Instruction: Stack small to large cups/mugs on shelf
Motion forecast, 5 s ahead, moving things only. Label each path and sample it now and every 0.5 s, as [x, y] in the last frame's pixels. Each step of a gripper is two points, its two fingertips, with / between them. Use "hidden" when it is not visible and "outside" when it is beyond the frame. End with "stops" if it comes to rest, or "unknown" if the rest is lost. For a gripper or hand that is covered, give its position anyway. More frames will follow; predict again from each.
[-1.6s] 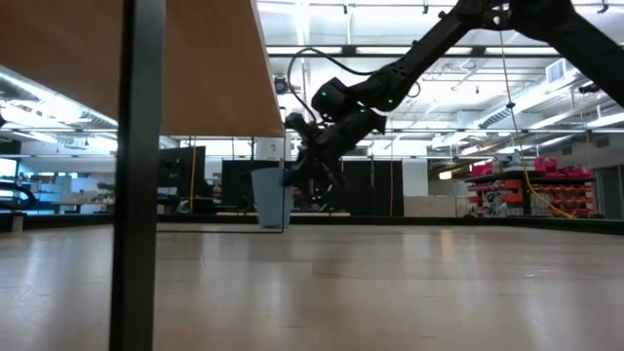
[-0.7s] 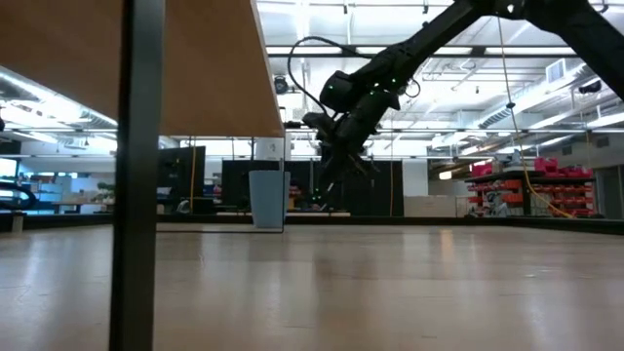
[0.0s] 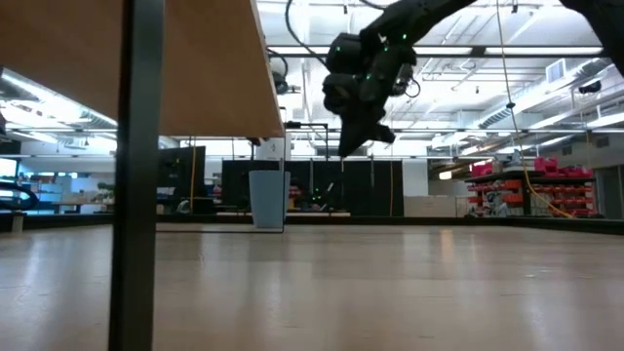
robot's left gripper: [261, 144]/[268, 139] [259, 143]/[266, 140] [256, 155]/[264, 153] [289, 146]/[298, 142] [319, 133]/[324, 130] [300, 159]/[305, 157] [310, 141]/[318, 137] [294, 149]/[308, 146] [287, 162]/[303, 160] [284, 169]/[299, 167] [283, 175]/[295, 174]
robot's right gripper: [340, 155]/[341, 156] [362, 141]/[363, 143] [377, 137]/[378, 138] [406, 139]/[406, 140] [429, 123]/[430, 124] [432, 108]/[433, 110] [439, 104]/[439, 108] [436, 102]/[435, 108] [435, 100]/[434, 106] [432, 95]/[431, 101] [432, 95]/[431, 101]

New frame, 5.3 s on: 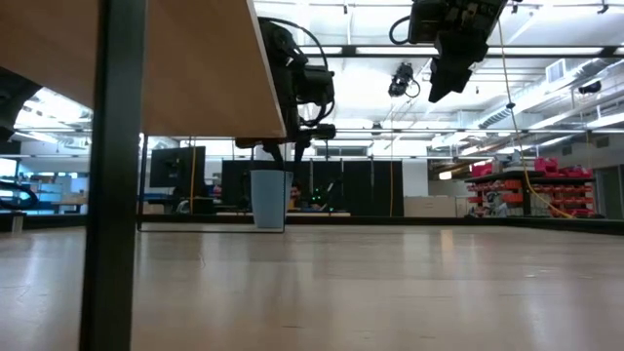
light blue cup: [272, 199] [271, 198] [264, 163] [257, 129] hidden [261, 35] hidden hidden hidden hidden hidden
robot's left gripper: [287, 181]/[295, 181] [292, 178]/[293, 178] [300, 125]/[300, 124] [277, 105]/[278, 105] [264, 78]/[264, 78] [263, 26]/[263, 25] outside outside outside outside outside
robot's right gripper: [432, 95]/[431, 101] [432, 95]/[431, 101] [430, 94]/[429, 100] [431, 94]/[429, 100] [431, 94]/[429, 100] [428, 93]/[426, 99] [441, 97]/[439, 104] [449, 91]/[449, 99] [444, 85]/[447, 93] stops

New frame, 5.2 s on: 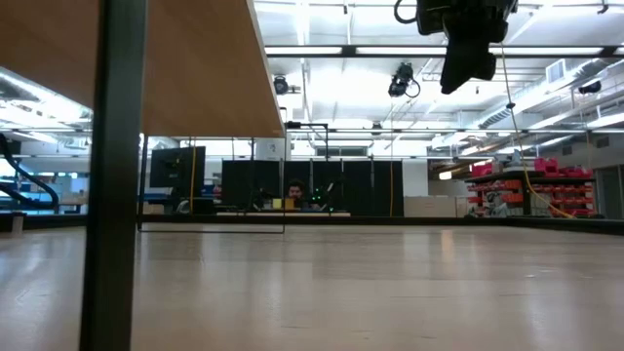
robot's right gripper: [443, 87]/[444, 94] [437, 90]/[437, 96] [426, 84]/[427, 90] [423, 84]/[424, 90] [422, 84]/[423, 90] [421, 85]/[422, 91] [421, 85]/[422, 91] [421, 85]/[422, 91] [421, 85]/[422, 91] [425, 80]/[425, 87] outside

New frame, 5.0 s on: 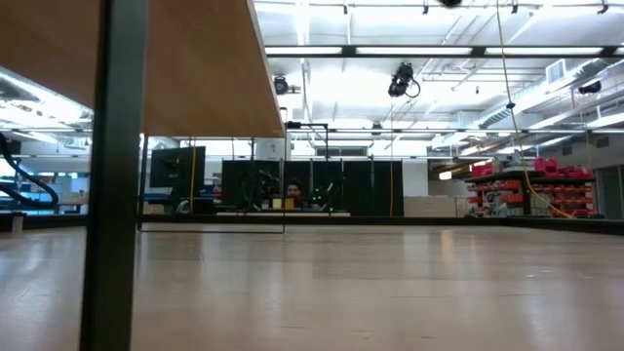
robot's right gripper: outside outside outside outside outside outside outside [245, 36]/[245, 37] [242, 44]/[243, 44] [251, 49]/[251, 50] outside

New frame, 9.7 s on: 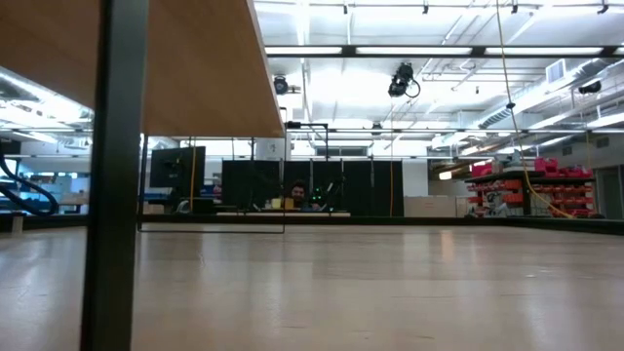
robot's right gripper: outside outside outside outside outside outside outside outside outside [501, 3]/[500, 4] [497, 95]/[496, 96]

